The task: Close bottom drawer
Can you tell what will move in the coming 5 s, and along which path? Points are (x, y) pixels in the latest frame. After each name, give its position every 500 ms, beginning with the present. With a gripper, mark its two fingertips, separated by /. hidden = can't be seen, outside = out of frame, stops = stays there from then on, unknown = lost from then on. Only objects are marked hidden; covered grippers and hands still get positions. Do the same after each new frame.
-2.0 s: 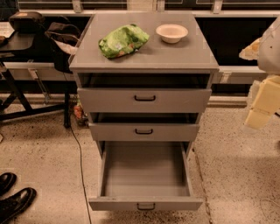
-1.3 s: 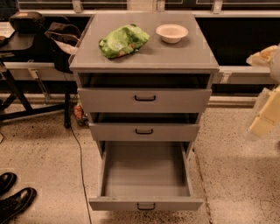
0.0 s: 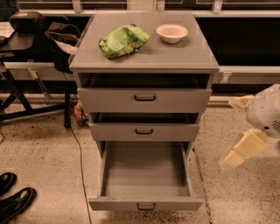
robot gripper with yellow fingers: (223, 166)/(230, 103) (216, 176)/(225, 114) (209, 185)/(220, 126) (206, 176)/(215, 135) (205, 161)/(207, 151) (206, 167)/(207, 162) (202, 179)/(203, 175) (197, 190)/(198, 187) (195, 196)/(195, 193) (192, 199)/(193, 195) (189, 202)/(190, 199)

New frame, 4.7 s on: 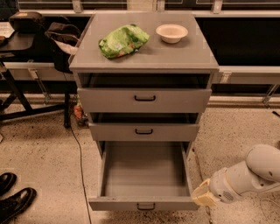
robot gripper with yellow fingers: (192, 199)/(192, 196) (188, 203)/(189, 200) (185, 207)/(186, 204) (183, 210)/(184, 207) (182, 213)/(183, 210) (181, 213)/(182, 210) (178, 214)/(178, 211) (176, 215)/(177, 212) (175, 215)/(175, 212) (172, 214)/(173, 211) (172, 213)/(172, 211)

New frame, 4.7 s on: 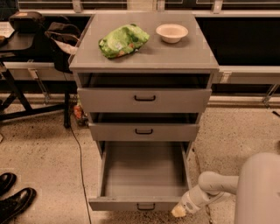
grey drawer with black handle: (145, 175) (145, 175) (145, 174) (145, 173) (145, 172) (145, 172) (145, 171) (145, 169) (145, 167) (145, 164) (145, 160)
robot gripper with yellow fingers: (172, 213)/(172, 211) (172, 213)/(172, 211) (171, 212)/(171, 209) (169, 210)/(170, 207) (168, 207)/(168, 205) (168, 206)/(168, 203) (167, 204)/(168, 201) (167, 201)/(168, 198) (166, 196)/(166, 194) (164, 192)/(165, 190) (164, 186)/(164, 184)

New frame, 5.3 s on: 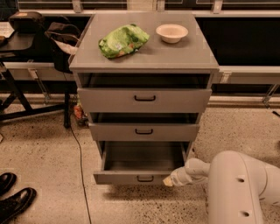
grey drawer with black handle: (144, 156) (144, 156) (144, 156) (144, 155) (144, 154) (144, 154) (144, 154) (144, 154) (144, 152) (144, 149) (144, 148)
robot gripper with yellow fingers: (163, 182)/(164, 179) (163, 182)/(164, 179) (163, 176)/(164, 174) (163, 171)/(164, 169) (165, 173)/(166, 171) (167, 177)/(168, 175) (168, 182)/(168, 180) (166, 179)/(166, 177) (165, 175)/(166, 173) (165, 171)/(166, 169) (165, 169)/(166, 167)

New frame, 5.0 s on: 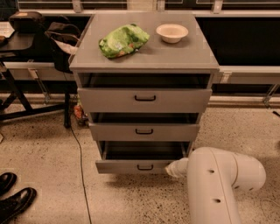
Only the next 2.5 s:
grey drawer with black handle: (144, 148) (144, 146) (144, 143) stops
robot gripper with yellow fingers: (165, 169)/(166, 167) (164, 165)/(165, 163) (163, 161)/(164, 158) (163, 161)/(164, 158) (163, 161)/(164, 158) (156, 165)/(175, 152)

